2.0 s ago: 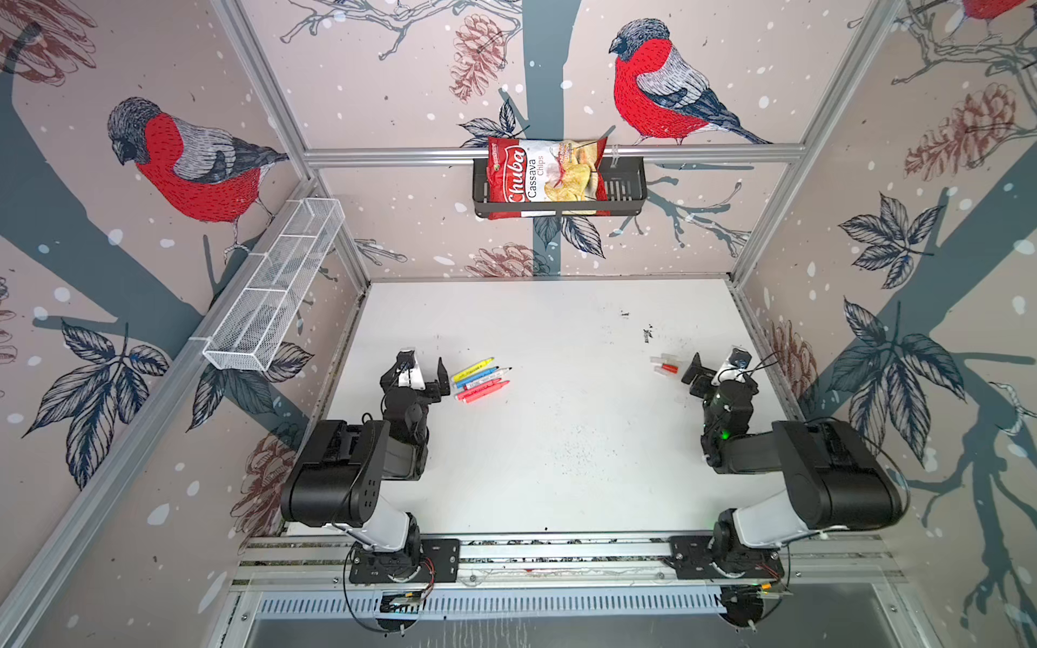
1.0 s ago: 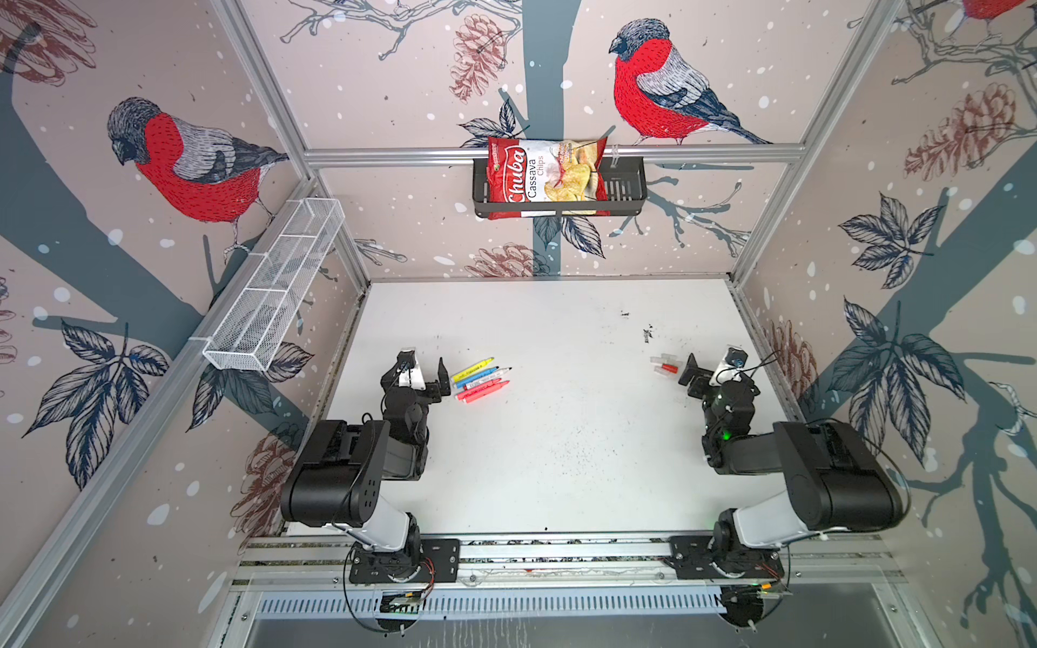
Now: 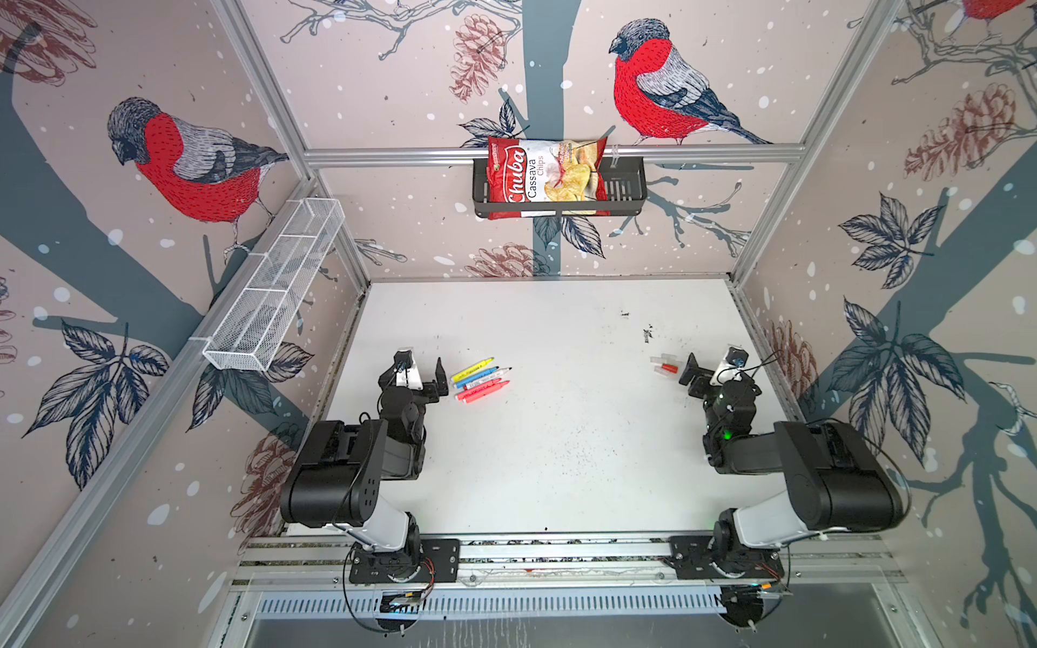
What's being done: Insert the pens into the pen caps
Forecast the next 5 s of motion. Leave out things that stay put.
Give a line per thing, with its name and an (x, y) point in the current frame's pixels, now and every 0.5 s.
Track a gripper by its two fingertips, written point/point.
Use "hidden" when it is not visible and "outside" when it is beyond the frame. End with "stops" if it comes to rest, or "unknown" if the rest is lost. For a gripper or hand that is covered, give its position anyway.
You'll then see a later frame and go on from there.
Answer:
robot's left gripper: (399, 363)/(439, 360) (395, 344)/(436, 336) (433, 324)/(467, 315) (454, 338)/(489, 333) (467, 372)/(500, 370) (477, 382)/(498, 381) (478, 389)/(498, 389) (479, 388)/(498, 388) (485, 391)/(503, 393) (502, 400)/(514, 402) (513, 406)/(517, 407)
robot's right gripper: (692, 356)/(732, 366) (693, 326)/(736, 334) (661, 301)/(688, 309) (660, 307)/(686, 321) (644, 322)/(676, 333) (635, 327)/(661, 331) stops

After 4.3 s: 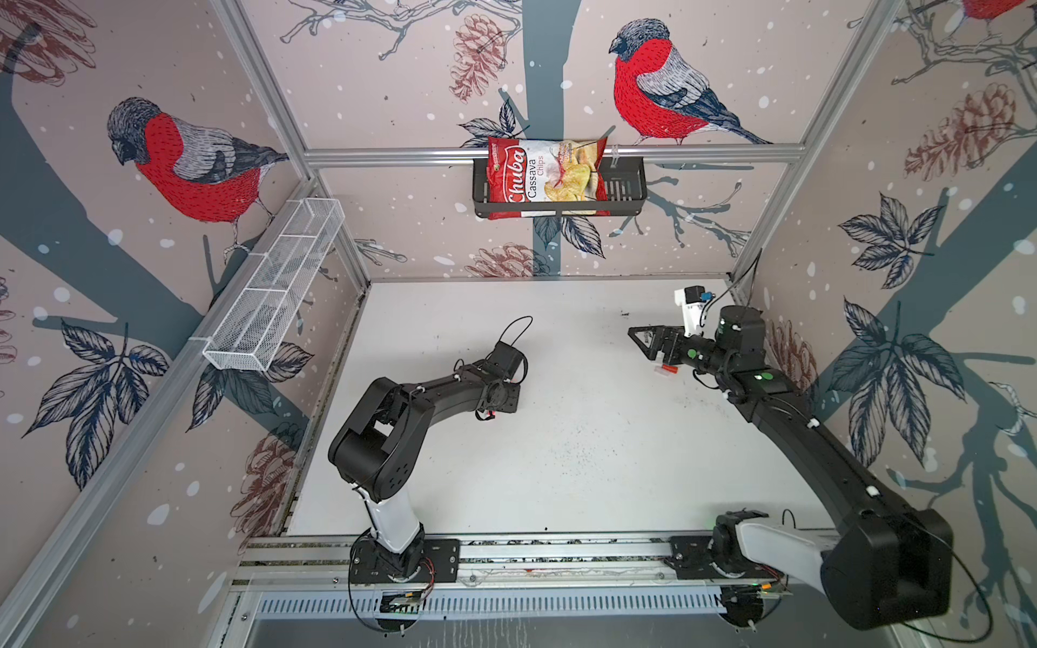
pink highlighter pen: hidden hidden hidden (540, 382) (547, 387) (549, 387) (549, 386) (548, 385) (545, 384) (533, 390) (522, 401)
robot's left gripper: (496, 399)/(511, 401) (508, 402)/(512, 402) (527, 399)/(532, 400) (538, 384)/(542, 386) (545, 387)/(550, 389) (548, 386)/(552, 388) (548, 386)/(553, 388) (544, 388)/(556, 393) (551, 392)/(553, 393) (537, 395)/(541, 396) (525, 406)/(530, 408)
robot's right gripper: (630, 331)/(653, 331) (636, 331)/(659, 331) (622, 345)/(641, 344) (573, 379)/(583, 374) (552, 378)/(559, 375) (546, 376)/(550, 374) (545, 373)/(547, 373) (546, 369)/(548, 368) (544, 374)/(546, 373) (558, 358)/(571, 355) (624, 344)/(651, 354)

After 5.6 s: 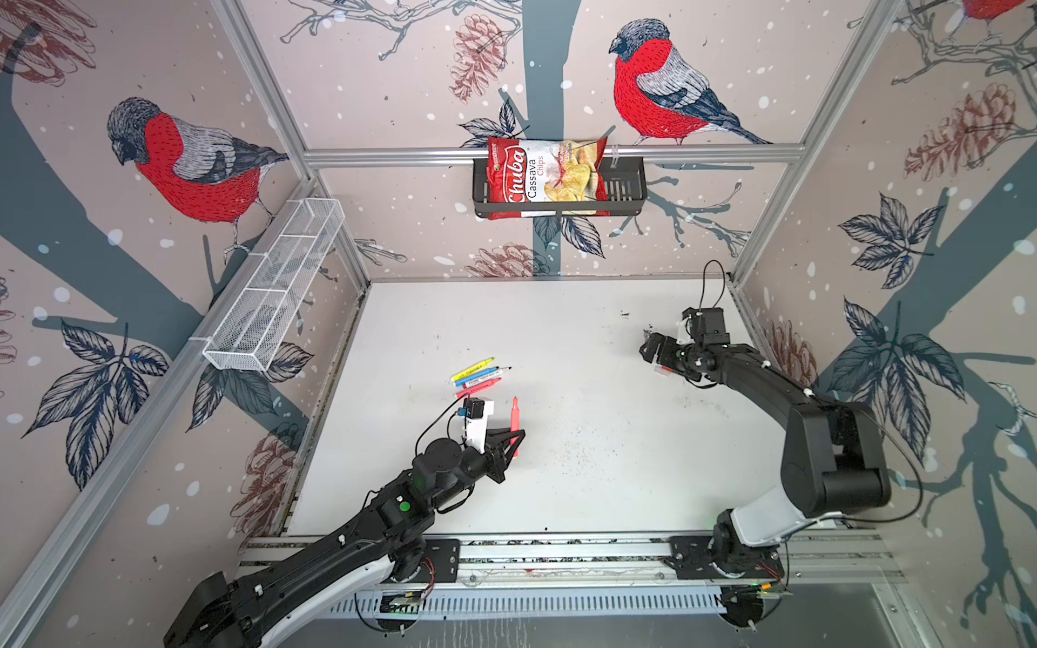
translucent pink pen cap: (663, 371) hidden hidden hidden hidden hidden hidden hidden hidden hidden (591, 366)
robot's right gripper: (640, 350)/(673, 364) (641, 358)/(673, 371) (633, 360)/(663, 372) (605, 359)/(633, 366) (602, 355)/(627, 360) (606, 372)/(625, 379) (606, 366)/(623, 373) (604, 366)/(619, 371) (608, 367)/(619, 370) (609, 368)/(615, 370) (595, 367)/(600, 368)

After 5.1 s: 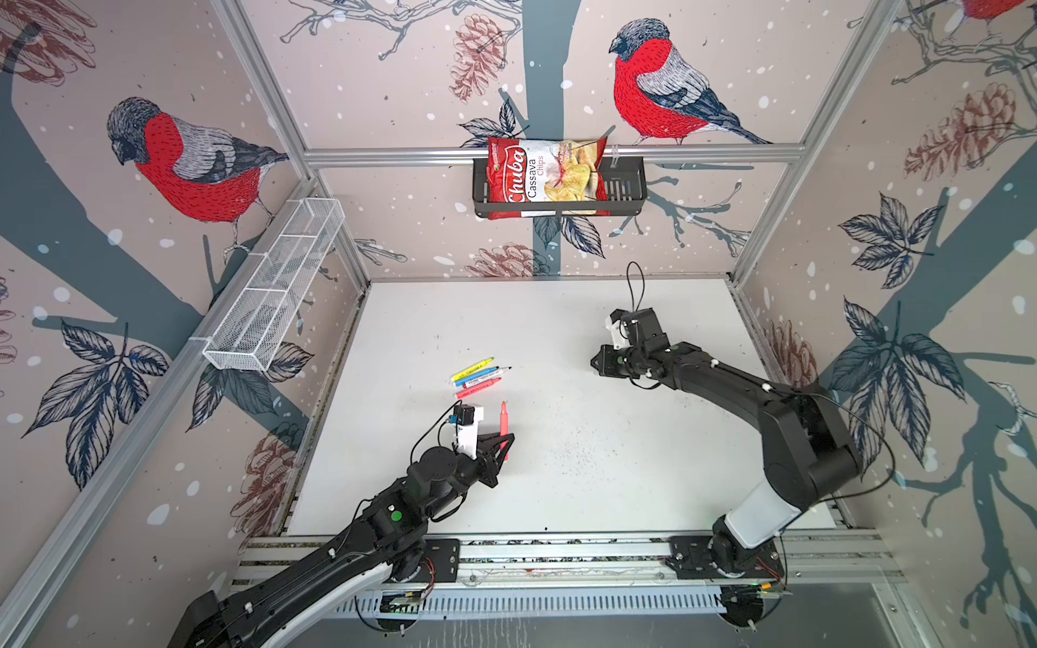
pink highlighter pen: (504, 431) (523, 434) (536, 428) (544, 417) (546, 415) (545, 415) (544, 415) (544, 415) (546, 415) (546, 415) (541, 407)
translucent pink pen cap: (591, 366) (570, 358) (553, 364) (549, 366) (546, 369) (545, 371) (543, 372) (542, 377) (542, 382) (544, 384) (537, 376)
robot's left gripper: (508, 435)/(513, 437) (527, 438)/(531, 440) (541, 431)/(545, 433) (549, 422)/(553, 424) (551, 419)/(555, 422) (551, 419)/(555, 421) (551, 419)/(555, 421) (551, 417)/(555, 420) (551, 415)/(555, 418) (552, 416)/(555, 418) (548, 408)/(551, 411)
robot's right gripper: (591, 363)/(596, 363) (570, 354)/(572, 354) (552, 358)/(553, 357) (549, 361)/(550, 360) (545, 363)/(545, 362) (542, 365)/(543, 364) (541, 368)/(542, 366) (540, 372)/(540, 371) (542, 378)/(542, 376) (543, 380)/(543, 377) (551, 388)/(552, 376)

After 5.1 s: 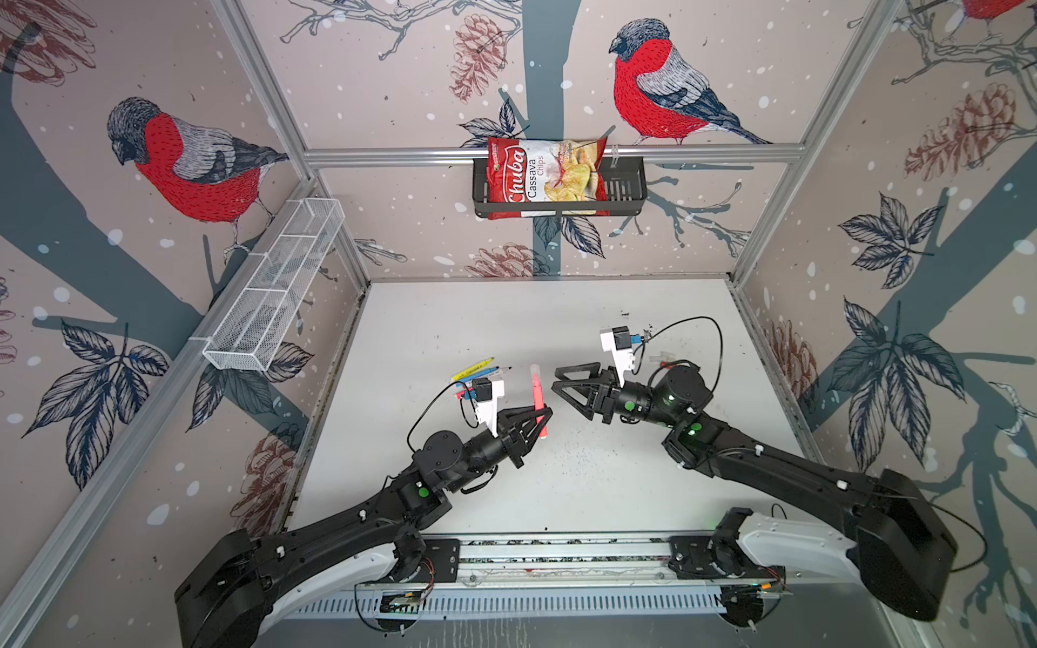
robot's left gripper: (547, 408)/(551, 411) (549, 410)/(553, 413) (550, 409)/(554, 412) (550, 409)/(554, 412) (550, 410)/(553, 413) (548, 411)/(552, 414) (548, 411)/(551, 414) (544, 412)/(548, 414) (539, 408)/(543, 410) (538, 406)/(543, 409) (525, 404)/(529, 406)
robot's right gripper: (554, 384)/(556, 372) (535, 365)/(544, 353) (528, 374)/(534, 364) (529, 379)/(533, 371) (528, 373)/(534, 363) (530, 374)/(531, 371) (528, 379)/(530, 376) (527, 383)/(529, 379) (523, 380)/(526, 377) (522, 378)/(525, 374) (545, 390)/(560, 373)

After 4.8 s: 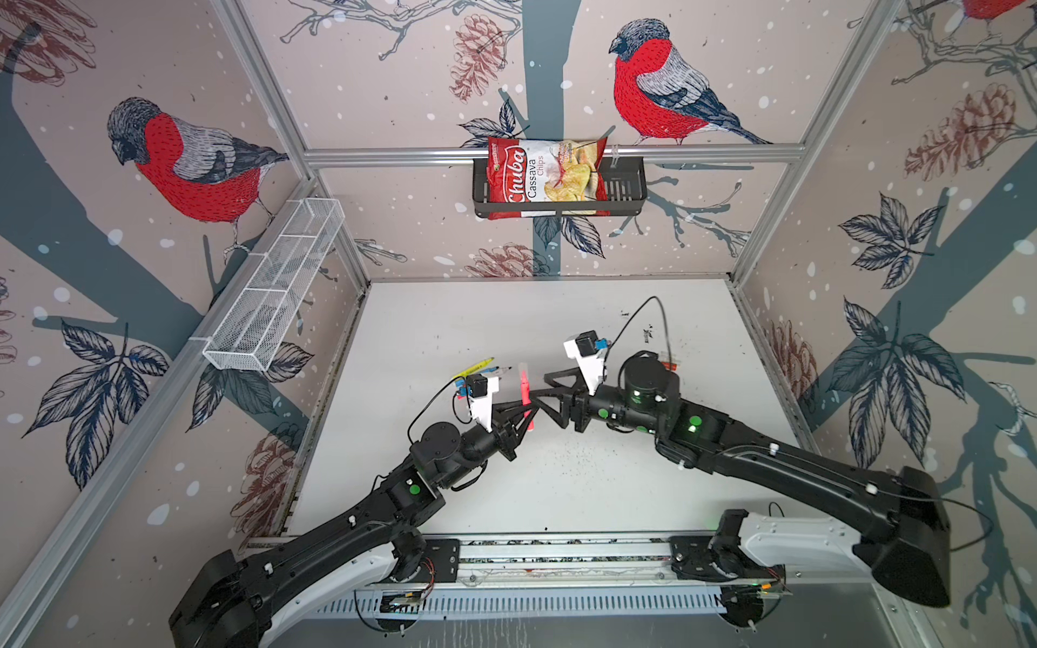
pink highlighter pen: (527, 400) (518, 403) (525, 405) (527, 402) (535, 397) (564, 358) hidden hidden (598, 321) (602, 323) (609, 327)
translucent pink pen cap: (523, 373) (514, 376) (520, 376) (524, 375) (533, 369) (562, 334) hidden hidden hidden hidden hidden
robot's left gripper: (532, 401)/(537, 403) (525, 405)/(530, 408) (531, 406)/(535, 409) (532, 405)/(536, 408) (526, 403)/(538, 410) (513, 407)/(527, 414) stops
robot's right gripper: (530, 395)/(544, 379) (537, 399)/(550, 384) (520, 405)/(529, 392) (517, 402)/(521, 396) (527, 390)/(531, 387) (557, 351)/(562, 349) (560, 343)/(564, 339) (568, 337)/(571, 332) (578, 310)/(581, 306) (601, 317)/(606, 316) (604, 318)/(609, 318)

